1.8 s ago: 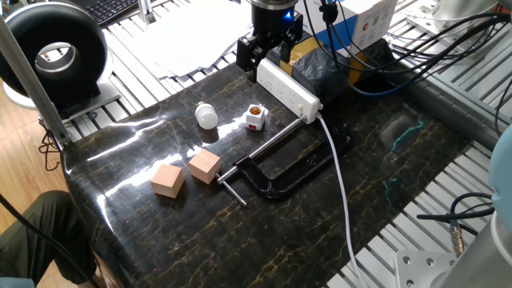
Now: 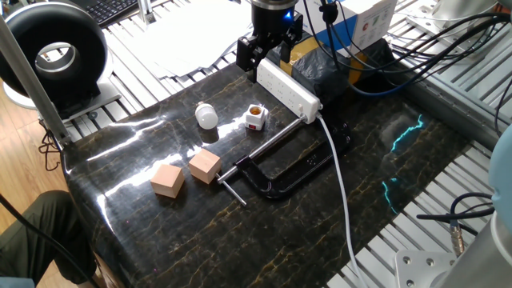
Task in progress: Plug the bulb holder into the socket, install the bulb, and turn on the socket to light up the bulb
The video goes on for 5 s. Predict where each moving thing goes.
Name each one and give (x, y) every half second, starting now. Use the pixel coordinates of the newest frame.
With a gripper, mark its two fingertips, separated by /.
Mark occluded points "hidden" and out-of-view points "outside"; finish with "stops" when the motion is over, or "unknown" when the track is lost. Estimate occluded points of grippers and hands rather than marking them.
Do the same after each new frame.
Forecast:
gripper: (252, 80)/(283, 62) (252, 80)/(283, 62) (252, 80)/(283, 62) (269, 76)/(270, 75) stops

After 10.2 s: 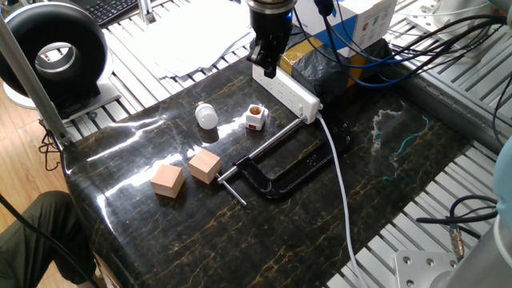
gripper: (269, 76)/(270, 76) (269, 76)/(270, 76) (268, 77)/(268, 76) (264, 78)/(265, 78) (261, 79)/(261, 79) (256, 81)/(256, 81) (255, 82)/(255, 82) (255, 84)/(255, 84) (257, 88)/(257, 87) (261, 91)/(261, 90) (255, 90)/(256, 88)

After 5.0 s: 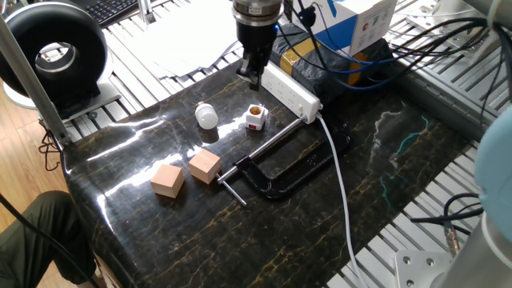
gripper: (253, 90)/(255, 87) (254, 95)/(255, 89) (252, 95)/(246, 78) (256, 93)/(241, 79) (255, 100)/(237, 89) (254, 100)/(236, 90) (255, 101)/(239, 90) (260, 104)/(244, 95) (261, 106)/(242, 98) (262, 109)/(240, 102) (265, 112)/(242, 106)

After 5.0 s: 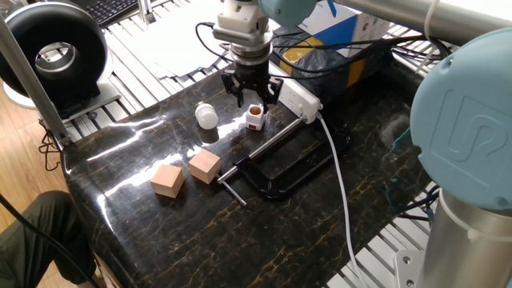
white bulb holder with red switch: (256, 118) (256, 118) (256, 118) (256, 118) (256, 117) (257, 117) (260, 106) (257, 98) (257, 98) (260, 102) (266, 106)
gripper: (264, 111)/(241, 105) (266, 114)/(243, 109) (266, 117)/(244, 112) (264, 119)/(243, 114) (264, 121)/(246, 116) (260, 120)/(251, 118) (259, 109)/(258, 109) (257, 101)/(257, 101) (255, 99)/(254, 98) (258, 102)/(258, 102) (263, 107)/(262, 107)

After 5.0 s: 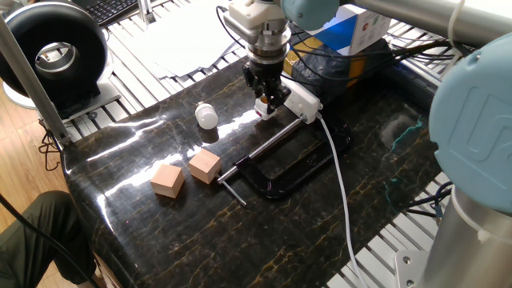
white bulb holder with red switch: (266, 106) (270, 106) (258, 98) (256, 96) (254, 95) (251, 93) stops
gripper: (263, 108)/(263, 107) (269, 109)/(268, 109) (258, 101)/(258, 101) (254, 97)/(253, 97) (253, 98)/(253, 98) (249, 93)/(249, 93) stops

